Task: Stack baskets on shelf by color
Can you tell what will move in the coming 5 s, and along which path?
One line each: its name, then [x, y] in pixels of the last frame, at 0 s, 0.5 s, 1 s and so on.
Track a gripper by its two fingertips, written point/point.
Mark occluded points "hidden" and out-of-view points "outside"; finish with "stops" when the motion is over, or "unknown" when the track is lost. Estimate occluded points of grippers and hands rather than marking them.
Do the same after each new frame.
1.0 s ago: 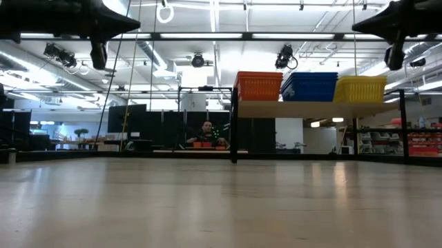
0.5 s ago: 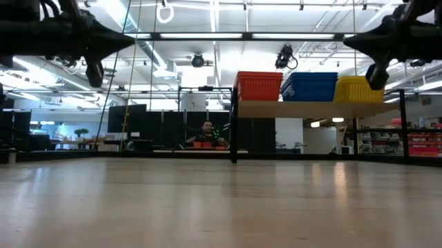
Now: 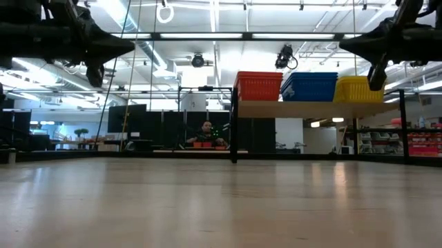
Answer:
robot's left gripper: [135, 48]/[135, 47] [130, 43]/[130, 42] [130, 60]/[130, 58] stops
robot's right gripper: [339, 46]/[339, 46] [342, 51]/[342, 51] [349, 61]/[348, 62] stops

